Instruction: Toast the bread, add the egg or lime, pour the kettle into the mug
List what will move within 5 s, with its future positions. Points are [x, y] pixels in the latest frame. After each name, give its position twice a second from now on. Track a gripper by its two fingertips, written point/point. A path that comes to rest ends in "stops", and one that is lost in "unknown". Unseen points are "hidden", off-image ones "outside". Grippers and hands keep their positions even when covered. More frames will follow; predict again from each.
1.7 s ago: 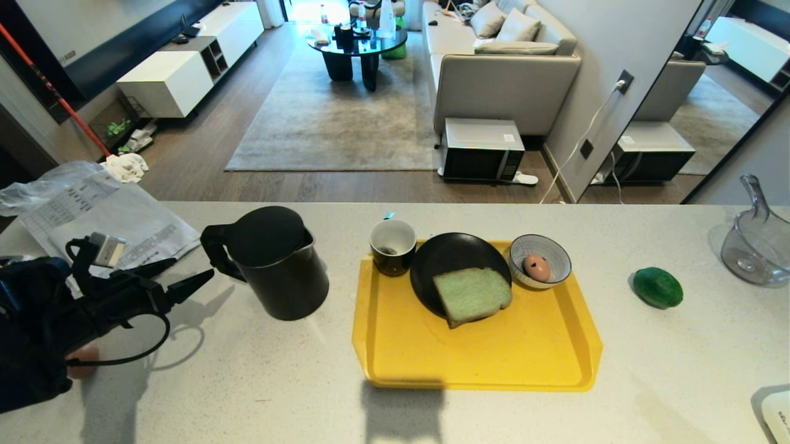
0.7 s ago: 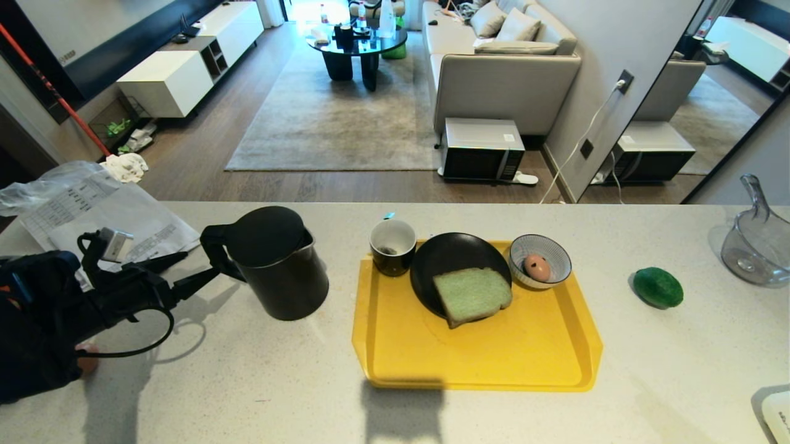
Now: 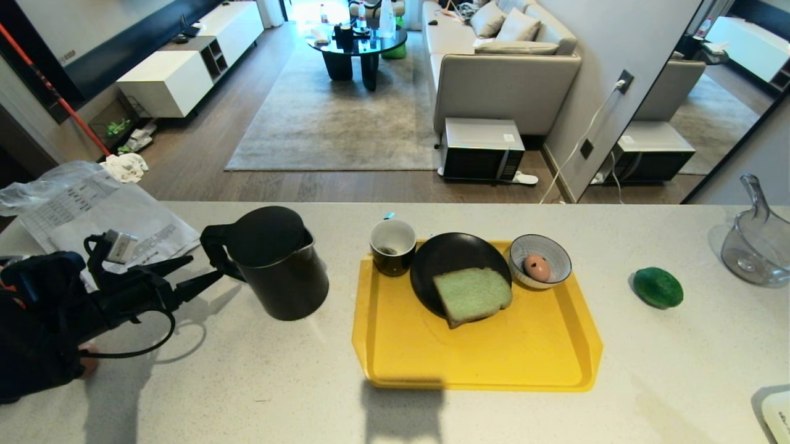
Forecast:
robot's left gripper: [191, 260]/[220, 273] [189, 258]/[218, 270] [193, 252]/[222, 266] [207, 243]/[236, 257] [218, 240]/[247, 256] [220, 240]/[249, 256] [221, 231]/[250, 246] [231, 229]/[259, 245] [237, 229]/[257, 241] [243, 231]/[250, 235] [239, 223]/[247, 228]

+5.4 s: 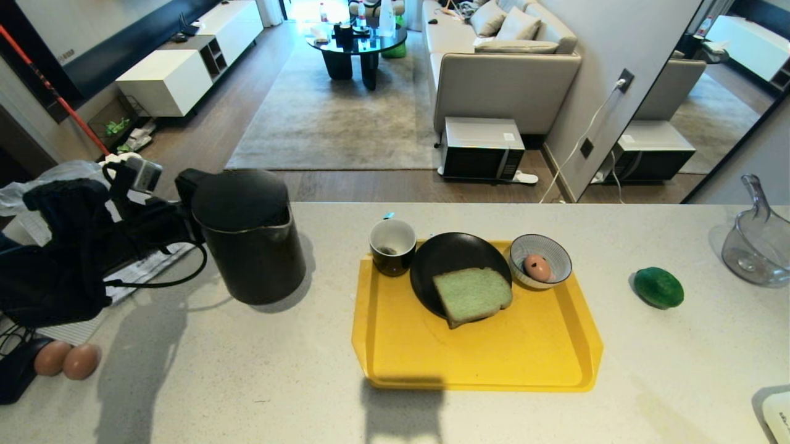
black electric kettle: [244, 233] [217, 203] [188, 168] [150, 136] [129, 122] [127, 119] [126, 116] [124, 114] [122, 111] [126, 114] [130, 127]
robot's left gripper: [218, 197]/[228, 200] [190, 164]/[202, 168] [161, 127]/[174, 130] [121, 98]/[135, 100] [98, 82]/[113, 84] [96, 79]/[111, 81] [97, 80]/[112, 82] [96, 80]/[111, 82] [86, 73]/[102, 76] [89, 77]/[105, 78] [96, 97]/[112, 99]

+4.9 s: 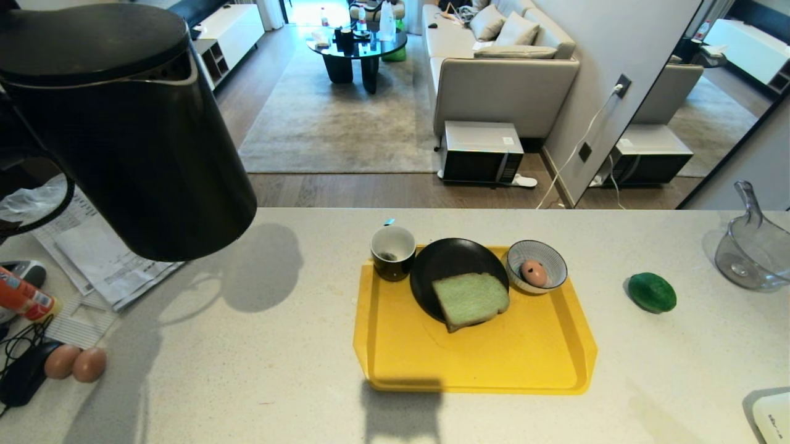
black electric kettle: [130, 126] [135, 133] [151, 127] [167, 110] [215, 122] [269, 141] [283, 143] [313, 150] [321, 162] [324, 172] [319, 180]
robot's left gripper: [95, 96]/[111, 97] [99, 99]/[115, 101] [106, 88]/[123, 92] [121, 62]/[139, 69] [159, 66]/[177, 77] [218, 86]/[233, 98] [236, 82]/[250, 95] [266, 89]/[280, 103] [280, 103]/[292, 118] [280, 109]/[290, 125] [283, 112]/[292, 129]

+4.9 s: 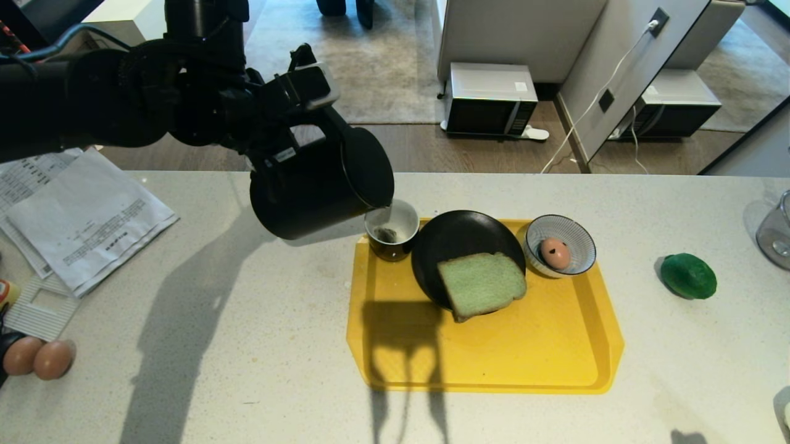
black electric kettle: [321, 179] [313, 185] [310, 186] [309, 185] [306, 184] [310, 181] [313, 175] [316, 169] [316, 163] stops
robot's left gripper: [283, 112]/[292, 129] [282, 114]/[291, 131] [281, 114]/[289, 131] [279, 112]/[287, 130] [279, 110]/[286, 128] [282, 106]/[289, 124] [282, 103]/[289, 121] [285, 93]/[293, 111] [283, 84]/[292, 103] stops

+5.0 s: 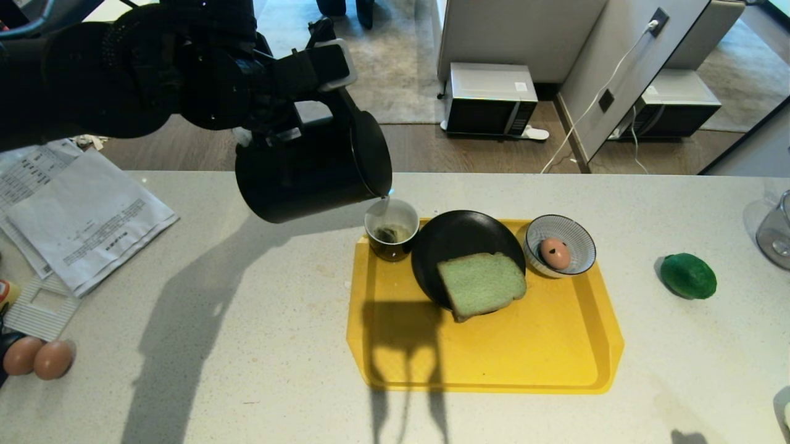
black electric kettle: [314, 160] [314, 160] [315, 159] [312, 157] [312, 158] [311, 160] [315, 161] [319, 162] [322, 164] [322, 155] [315, 144]
robot's left gripper: [281, 81]/[290, 101] [282, 81]/[290, 100] [282, 80]/[290, 99] [279, 77]/[288, 96] [279, 78]/[288, 97] [278, 79]/[287, 98] [281, 79]/[289, 99] [287, 81]/[295, 100] [291, 84]/[299, 104] [285, 71]/[295, 91] [261, 54]/[274, 75]

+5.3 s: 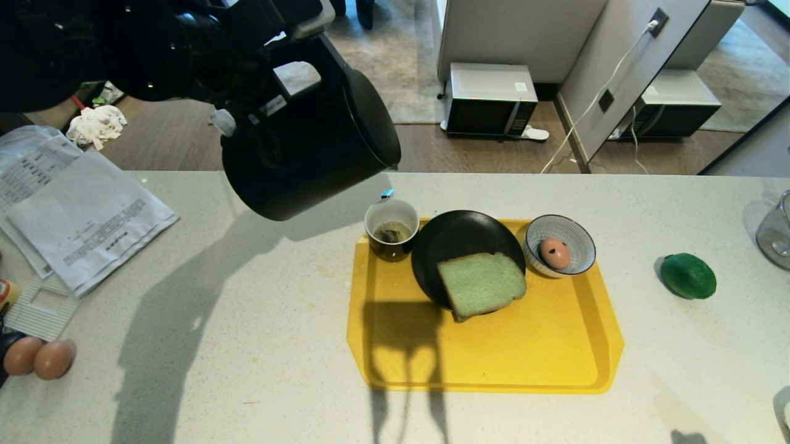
black electric kettle: [310, 137] [307, 144] [304, 151] [271, 155] [218, 157] [208, 144] [228, 142] [252, 165] [271, 175] [287, 167] [300, 171]
robot's left gripper: [260, 53]/[274, 73] [261, 57]/[276, 76] [257, 72]/[273, 90] [188, 62]/[210, 83] [116, 83]/[144, 101] [105, 77]/[133, 88] [131, 95]/[156, 99] [175, 137]/[195, 140] [197, 144]/[215, 147] [220, 138]/[237, 140] [235, 146]/[252, 149]

